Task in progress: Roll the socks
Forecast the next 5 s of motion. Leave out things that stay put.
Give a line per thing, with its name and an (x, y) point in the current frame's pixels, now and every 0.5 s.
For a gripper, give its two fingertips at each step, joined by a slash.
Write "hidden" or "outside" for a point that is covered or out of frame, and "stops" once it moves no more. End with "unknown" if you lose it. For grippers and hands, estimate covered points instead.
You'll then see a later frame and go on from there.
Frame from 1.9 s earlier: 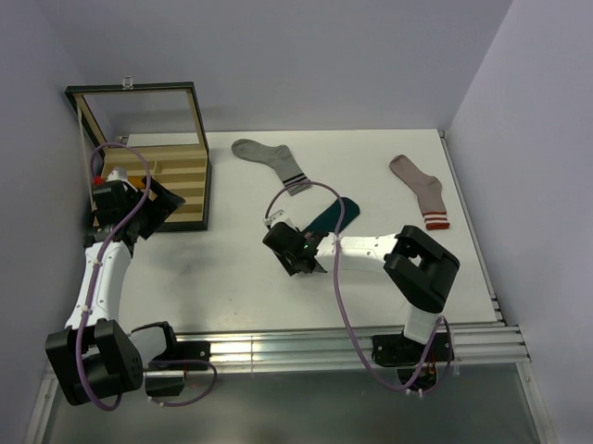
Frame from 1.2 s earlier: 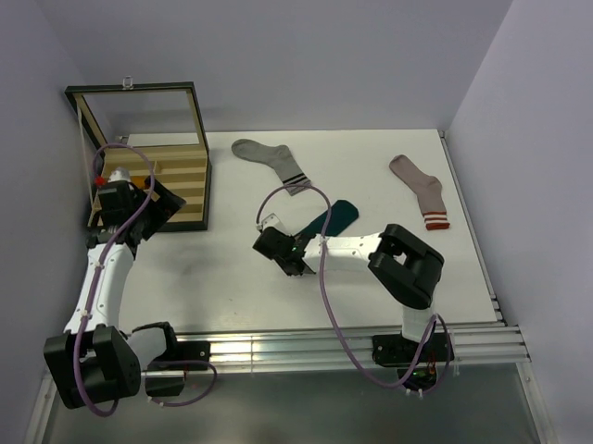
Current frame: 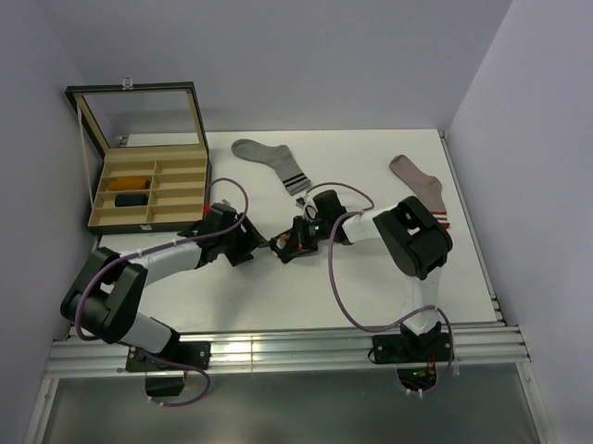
robot's left gripper: (253, 255)/(268, 243) (259, 252)/(265, 247) (265, 250)/(271, 245) (270, 248)/(273, 245) (275, 243)/(278, 241) (275, 245)/(278, 242) (276, 242)/(278, 240) (276, 242)/(279, 240) (276, 242)/(279, 240) (276, 242)/(279, 240) (269, 242)/(277, 237)
robot's right gripper: (281, 255)/(281, 255) (281, 255)/(281, 255) (282, 254)/(282, 254) (282, 254)/(282, 254) (283, 254)/(283, 254) (283, 253)/(286, 254) (282, 243)/(288, 241) (293, 249)/(293, 248) (292, 244)/(296, 244) (286, 250)/(292, 247) (290, 247)/(290, 247)

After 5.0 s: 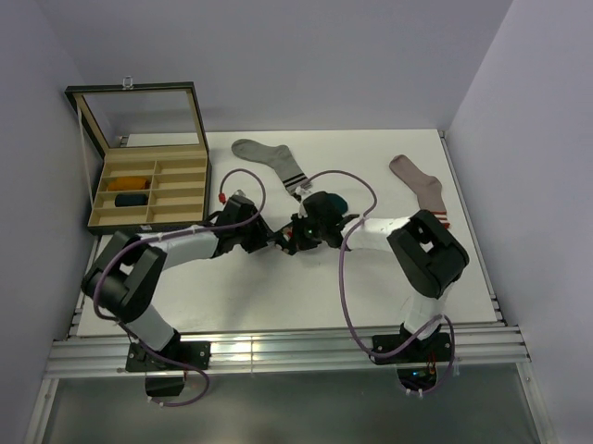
robot's left gripper: (267, 243)/(276, 237) (264, 250)/(272, 245) (273, 242)/(278, 238) (277, 241)/(282, 237) (279, 237)/(285, 233) (283, 233)/(284, 233) (276, 235)/(276, 235) (267, 240)/(268, 239) (266, 241)/(266, 240) (254, 251)/(262, 246) (258, 250)/(263, 247)
robot's right gripper: (290, 246)/(290, 246) (290, 246)/(290, 246) (291, 246)/(291, 246) (291, 247)/(291, 247) (291, 246)/(291, 246) (291, 244)/(293, 244) (283, 241)/(292, 238) (277, 249)/(285, 246) (281, 251)/(281, 251) stops

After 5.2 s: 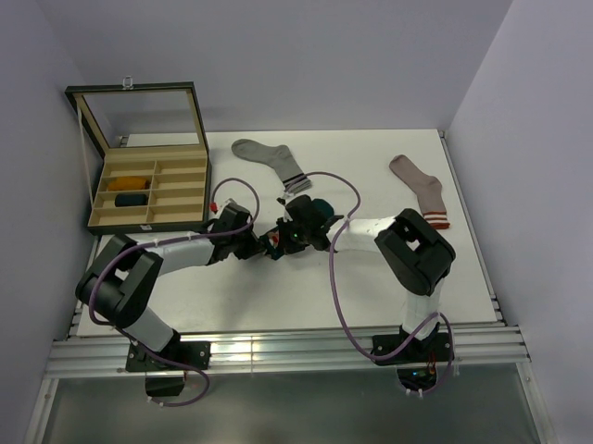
robot's left gripper: (262, 249)/(264, 247) (266, 244)/(266, 244) (268, 243)/(268, 243) (267, 243)/(267, 243) (267, 243)/(267, 243) (266, 243)/(266, 243) (266, 243)/(266, 243) (268, 241)/(268, 241) (270, 241)/(270, 241) stops
robot's right gripper: (279, 250)/(279, 250) (278, 250)/(278, 250) (275, 251)/(278, 250) (277, 244)/(284, 243) (273, 245)/(278, 244) (272, 245)/(277, 245) (269, 242)/(274, 242) (276, 240)/(276, 240) stops

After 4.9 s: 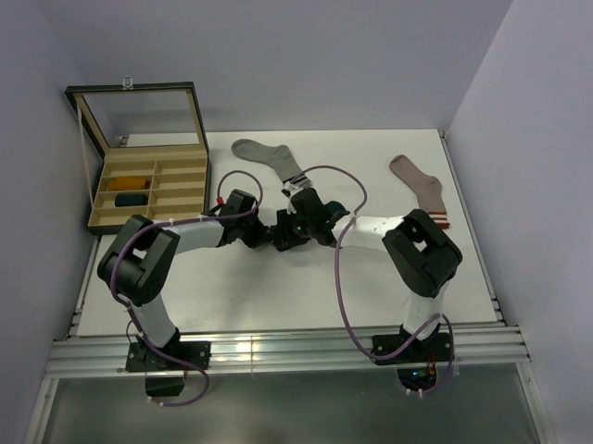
dark green patterned sock: (309, 225) (309, 225) (305, 226) (306, 227) (308, 228) (308, 228) (308, 228) (308, 228) (303, 227) (298, 229) (296, 229)
robot's left gripper: (273, 238)/(273, 238) (273, 238)/(274, 237) (259, 247)/(265, 242) (271, 238)/(275, 234) (272, 236)/(278, 231) (273, 234)/(280, 229) (275, 230)/(280, 226) (277, 227)/(277, 227) (265, 230)/(265, 230) (261, 234)/(261, 234) (261, 234)/(261, 234)
robot's right gripper: (275, 242)/(282, 241) (283, 243)/(283, 243) (284, 243)/(284, 243) (284, 244)/(284, 244) (285, 245)/(285, 245) (285, 245)/(285, 245) (285, 245)/(285, 245) (287, 244)/(290, 244) (275, 250)/(287, 243) (265, 254)/(273, 248) (263, 254)/(269, 248)

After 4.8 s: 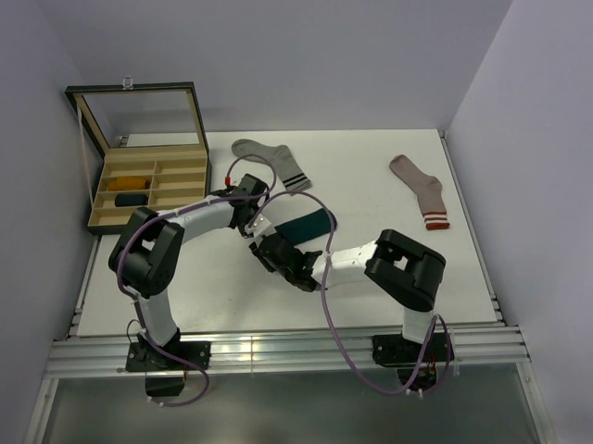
robot's left gripper: (261, 234)/(261, 234) (261, 234)/(261, 234) (247, 235)/(257, 229) (246, 240)/(256, 230) (262, 245)/(272, 237) (267, 245)/(274, 239) (275, 238)/(276, 237) (267, 239)/(269, 238) (267, 240)/(268, 239) (268, 239)/(270, 238) (253, 243)/(268, 234)
robot's right gripper: (263, 253)/(270, 246) (267, 250)/(267, 250) (271, 248)/(271, 248) (281, 253)/(281, 253) (284, 253)/(284, 253) (284, 253)/(284, 253) (285, 247)/(289, 249) (274, 241)/(285, 236) (267, 255)/(277, 247) (273, 253)/(277, 251) (277, 250)/(277, 250)

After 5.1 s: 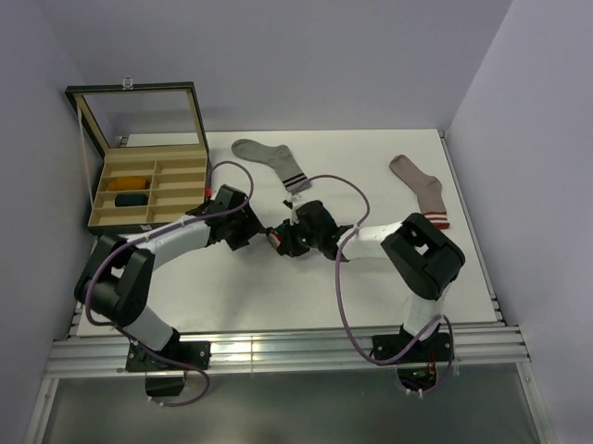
robot's left gripper: (249, 242)/(265, 231) (260, 245)/(272, 234) (265, 244)/(276, 234) (271, 239)/(274, 236) (271, 238)/(271, 238) (268, 241)/(269, 240) (268, 240)/(269, 240) (252, 249)/(273, 237) (254, 245)/(273, 231) (258, 245)/(274, 234) (267, 240)/(272, 236)
robot's right gripper: (280, 249)/(280, 249) (283, 251)/(283, 251) (283, 252)/(283, 252) (284, 250)/(285, 251) (282, 247)/(291, 243) (271, 256)/(281, 248) (275, 252)/(275, 252) (281, 246)/(281, 246) stops

